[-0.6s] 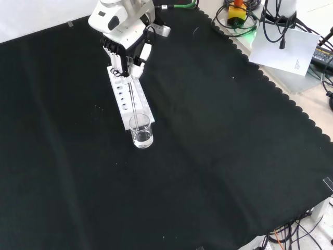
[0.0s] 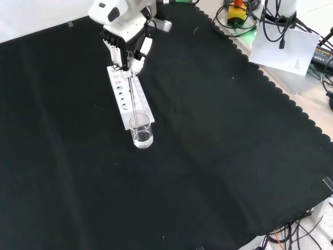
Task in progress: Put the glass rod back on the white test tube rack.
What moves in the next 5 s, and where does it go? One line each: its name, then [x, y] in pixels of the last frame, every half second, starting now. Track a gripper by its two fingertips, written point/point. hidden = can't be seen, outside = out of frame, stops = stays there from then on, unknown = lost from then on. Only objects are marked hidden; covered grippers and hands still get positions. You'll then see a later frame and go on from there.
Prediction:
clear glass rod: [133, 99] [127, 86] [122, 72] [117, 58] [118, 56] [116, 59] [116, 65] [118, 72] [117, 73] [117, 75] [117, 78]
white robot gripper: [126, 76]/[134, 72] [121, 60]/[128, 57] [115, 45]/[123, 43] [109, 29]/[117, 28] [111, 31]/[119, 29] [108, 34]/[116, 32] [108, 42]/[116, 39] [110, 49]/[117, 47] [109, 51]/[116, 48] [108, 53]/[115, 50] [109, 56]/[115, 53]

